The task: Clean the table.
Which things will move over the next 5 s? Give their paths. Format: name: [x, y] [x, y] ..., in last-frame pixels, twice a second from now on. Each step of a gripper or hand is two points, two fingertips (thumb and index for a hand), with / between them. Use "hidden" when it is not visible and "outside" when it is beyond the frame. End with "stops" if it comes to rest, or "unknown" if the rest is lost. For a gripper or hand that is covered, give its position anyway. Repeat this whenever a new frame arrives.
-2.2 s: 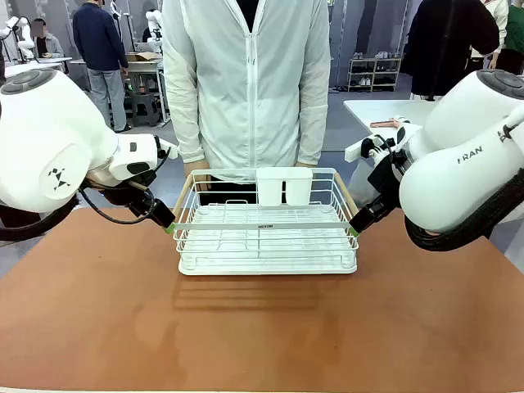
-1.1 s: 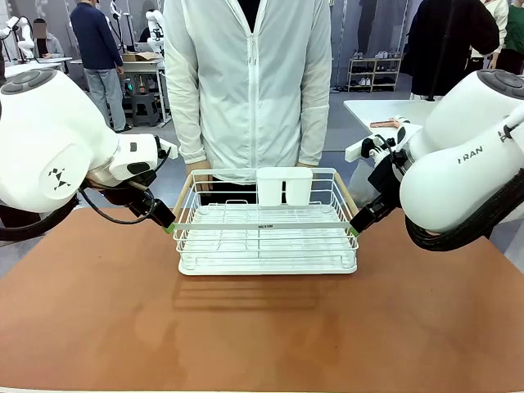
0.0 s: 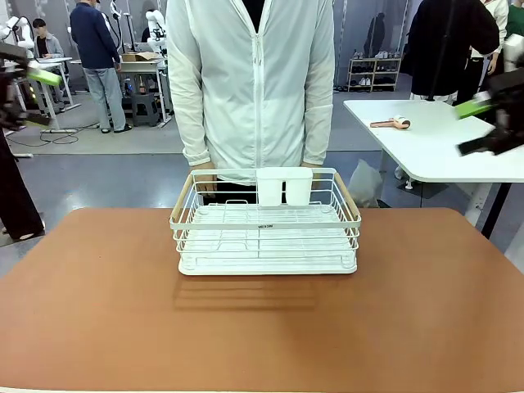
pink lint roller: [392, 124] [392, 124] [392, 124] [392, 124] [392, 124] [396, 118] [381, 105] [330, 103] [336, 104] [385, 104] [416, 115]
hand on the left: [215, 189]/[211, 196] [215, 189]/[211, 196] [215, 192]/[210, 198] [218, 196]/[213, 203] [247, 195]/[240, 203] [308, 172]/[302, 181] [357, 123]/[352, 135] [337, 101]/[333, 113] [278, 133]/[278, 140] [247, 162]/[250, 171] [232, 178]/[232, 187]
hand on the right: [304, 183]/[308, 192] [303, 183]/[307, 192] [305, 175]/[311, 184] [321, 153]/[326, 162] [363, 119]/[369, 125] [383, 113]/[388, 117] [384, 95]/[383, 102] [339, 91]/[339, 102] [334, 102]/[331, 113] [381, 101]/[378, 113] [413, 109]/[408, 122]
robot's left gripper: [61, 90]/[56, 127] outside outside outside stops
robot's right gripper: [456, 151]/[453, 118] outside outside outside stops

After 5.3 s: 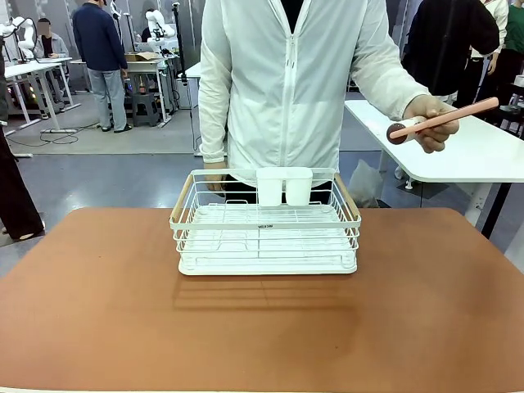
pink lint roller: [435, 122] [429, 121] [424, 119] [423, 120] [423, 122] [426, 123] stops
hand on the left: [224, 188]/[221, 196] [219, 186]/[216, 194] [215, 185]/[212, 193] [217, 187]/[214, 196] [219, 189]/[215, 197] [219, 190]/[217, 199] [219, 190]/[217, 199] [219, 190]/[216, 199] [219, 190]/[216, 199] [216, 191]/[214, 200] [205, 192]/[199, 203]
hand on the right: [431, 113]/[427, 127] [426, 112]/[420, 126] [423, 110]/[414, 124] [422, 111]/[414, 125] [422, 113]/[415, 128] [424, 114]/[416, 129] [425, 115]/[417, 130] [426, 115]/[418, 131] [427, 117]/[431, 133] [369, 173]/[376, 183] [321, 189]/[327, 200]
robot's right gripper: outside outside [520, 126]/[504, 72] [469, 135]/[456, 86] [456, 131]/[447, 83] [453, 136]/[443, 89] [447, 133]/[440, 99] [442, 125]/[440, 114] stops

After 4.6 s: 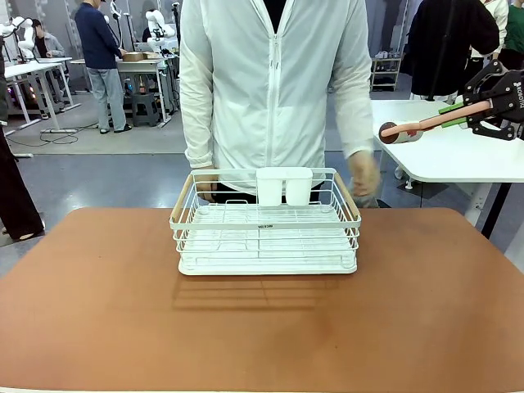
white wire dish rack: [265, 223] [265, 223] [265, 219] [264, 197] [262, 164] [255, 150] [247, 136] [250, 133] [252, 130] [255, 129] [257, 129]
pink lint roller: [428, 123] [428, 123] [428, 123] [428, 123] [428, 123] [429, 124] [429, 125] [400, 152] [372, 179] [359, 193] [346, 205]
hand on the left: [215, 191]/[213, 201] [199, 190]/[191, 203] [189, 188]/[175, 200] [194, 169]/[178, 179] [199, 136]/[182, 147] [196, 125]/[184, 140] [193, 114]/[186, 133] [196, 111]/[188, 130] [199, 109]/[191, 127] [202, 108]/[193, 126] [204, 107]/[194, 126]
hand on the right: [355, 187]/[361, 196] [327, 187]/[336, 199] [331, 185]/[348, 196] [327, 171]/[344, 179] [329, 146]/[344, 153] [317, 133]/[328, 145] [305, 121]/[312, 136] [305, 121]/[314, 134] [306, 121]/[315, 132] stops
robot's right gripper: [442, 124]/[440, 114] [442, 124]/[440, 114] [442, 124]/[440, 114] [442, 124]/[440, 114] [442, 124]/[440, 114] [442, 124]/[440, 114] [444, 126]/[440, 115] [401, 151]/[396, 144] [375, 185]/[370, 179] [375, 186]/[370, 180] [356, 201]/[351, 196]

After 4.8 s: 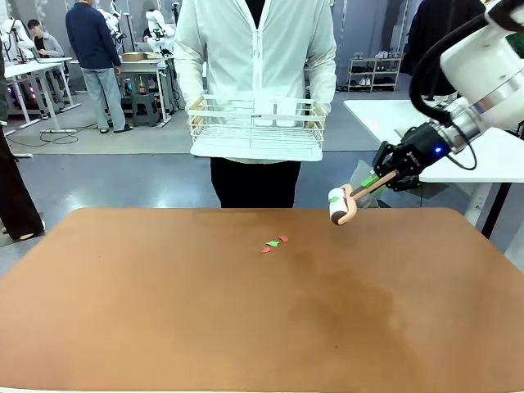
pink lint roller: [355, 198] [333, 216] [328, 222] [324, 229] [306, 229] [276, 229] [255, 228] [247, 226] [250, 207] [282, 189] [395, 183]
green paper scrap: [273, 244] [273, 244] [273, 244] [273, 244] [273, 244] hidden [240, 231] [234, 232] [236, 213] [266, 197] [377, 195]
red paper scrap: [265, 251] [265, 251] [265, 251] [265, 251] [265, 251] hidden [243, 236] [235, 236] [237, 217] [269, 203] [385, 201]
robot's right gripper: [369, 193]/[364, 187] [348, 211]/[343, 205] [346, 216]/[341, 211] [339, 224]/[334, 220] [320, 224]/[315, 219] [290, 223]/[285, 218] [269, 222]/[263, 217] [259, 220]/[253, 216] [260, 204]/[253, 200] [293, 181]/[285, 177] [405, 172]/[396, 170]

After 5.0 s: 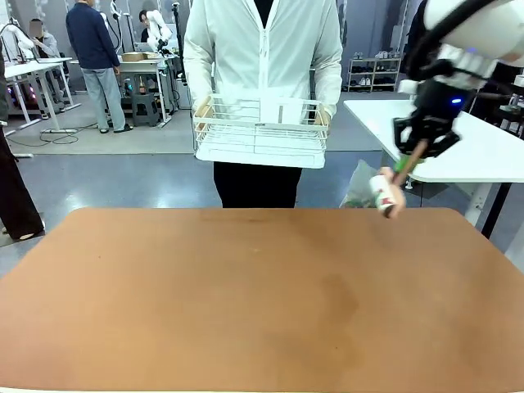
white wire dish rack: [261, 132] [261, 132] [262, 133] [266, 137] [254, 158] [253, 194] [254, 218] [255, 228] stops
pink lint roller: [395, 183] [437, 200] [437, 195] [437, 195] [437, 195] [437, 195] [437, 195] [437, 195] [437, 195] [435, 195] [428, 196]
green paper scrap: [377, 195] [419, 212] [418, 208] [418, 208] [418, 208] [418, 208] [418, 208] [418, 208] [418, 208] [418, 208] hidden
red paper scrap: [385, 201] [427, 218] [427, 214] [427, 214] [427, 214] [427, 214] [427, 214] [427, 214] [427, 214] [427, 214] hidden
hand on the left: [210, 106]/[199, 127] [210, 106]/[199, 127] [211, 107]/[200, 128] [218, 112]/[206, 134] [200, 133]/[186, 147] [186, 164]/[172, 176] [181, 181]/[164, 197] [188, 184]/[176, 200] [206, 182]/[202, 191] [214, 184]/[209, 191] [213, 184]/[209, 193]
hand on the right: [316, 122]/[325, 132] [316, 122]/[325, 132] [317, 123]/[326, 133] [323, 127]/[332, 138] [315, 147]/[327, 154] [321, 174]/[333, 179] [324, 183]/[341, 196] [326, 182]/[340, 200] [324, 183]/[328, 193] [318, 184]/[322, 194] [309, 185]/[314, 194]
robot's right gripper: [405, 172]/[396, 170] [452, 186]/[443, 184] [452, 182]/[443, 180] [452, 182]/[443, 180] [452, 182]/[443, 180] [452, 182]/[443, 180] [452, 182]/[443, 180] [452, 182]/[443, 180] [452, 182]/[443, 180] [452, 182]/[443, 180] [448, 185]/[438, 183]

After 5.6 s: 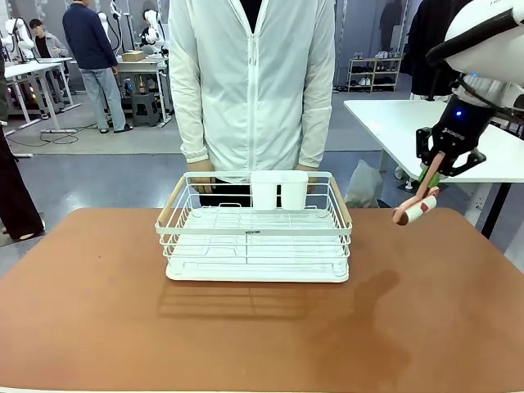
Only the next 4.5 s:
pink lint roller: [420, 197] [407, 208] [398, 219] [396, 229] [396, 232] [396, 237] [400, 248] stops
red paper scrap: [424, 207] [411, 216] [401, 227] [399, 237] stops
hand on the left: [213, 185]/[209, 194] [211, 185]/[207, 194] [210, 185]/[205, 194] [209, 185]/[204, 194] [211, 185]/[206, 194] [211, 185]/[206, 194] [208, 185]/[203, 194] [201, 186]/[196, 195] [197, 187]/[192, 196] [195, 188]/[190, 196]
hand on the right: [300, 185]/[305, 194] [299, 185]/[304, 194] [299, 185]/[304, 194] [299, 185]/[304, 194] [299, 185]/[304, 194] [299, 184]/[304, 193] [295, 184]/[300, 193] [287, 184]/[292, 193] [282, 184]/[287, 193] [281, 184]/[286, 193]
robot's right gripper: [430, 185]/[423, 180] [414, 196]/[409, 190] [407, 213]/[404, 207] [405, 223]/[402, 216] [412, 231]/[401, 205] [429, 234]/[411, 209] [437, 227]/[414, 200] stops

